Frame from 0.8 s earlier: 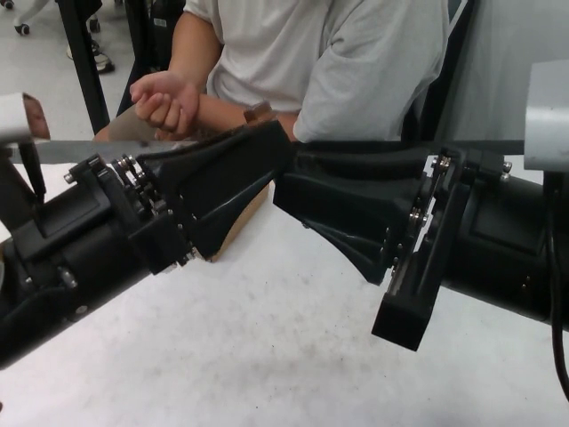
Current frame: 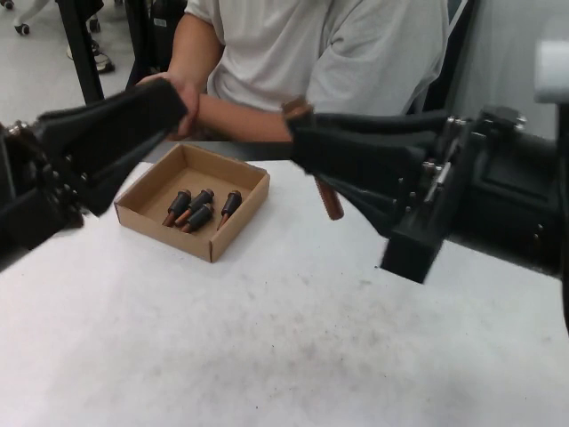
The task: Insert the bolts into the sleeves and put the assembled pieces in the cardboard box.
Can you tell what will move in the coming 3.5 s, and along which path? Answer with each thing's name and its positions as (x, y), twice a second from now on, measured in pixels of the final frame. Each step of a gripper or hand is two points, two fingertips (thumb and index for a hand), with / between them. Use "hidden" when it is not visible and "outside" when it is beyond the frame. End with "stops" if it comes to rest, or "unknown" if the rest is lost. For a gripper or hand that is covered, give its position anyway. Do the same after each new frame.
brown bolt with black sleeve: (315, 160) (252, 164) (189, 167) (181, 172) (197, 205) (170, 206) (175, 207) (181, 209)
cardboard box: (193, 201) (193, 201) (193, 201) (193, 201) (193, 201) (193, 201) (207, 201) (221, 202)
brown bolt with black sleeve: (178, 207) (178, 207) (178, 207) (178, 207) (178, 207) (180, 213) (188, 214) (196, 215)
brown bolt with black sleeve: (196, 206) (196, 206) (196, 206) (196, 206) (196, 206) (196, 209) (205, 208) (214, 206)
brown bolt with black sleeve: (197, 219) (197, 219) (197, 219) (197, 219) (197, 219) (200, 221) (212, 219) (224, 217)
brown bolt with black sleeve: (229, 209) (229, 209) (229, 209) (229, 209) (229, 209) (229, 209) (237, 208) (245, 206)
left gripper: (180, 104)/(170, 90) (144, 128)/(133, 114) (108, 151)/(96, 138) (109, 185)/(100, 172) (112, 202)/(103, 187) (112, 203)/(103, 188) (89, 198)/(79, 183) (65, 194)/(55, 179)
right gripper: (295, 148)/(294, 125) (232, 154)/(236, 136) (170, 161)/(178, 147) (171, 169)/(181, 161) (192, 207)/(206, 199) (174, 181)/(206, 192) (223, 170)/(246, 173) (271, 158)/(285, 153)
human hand: (138, 87)/(147, 112) (138, 92)/(145, 115) (139, 96)/(144, 117) (148, 93)/(158, 107) (222, 120)/(213, 133) (219, 113)/(212, 132) (212, 130)/(207, 149) (206, 146)/(203, 166)

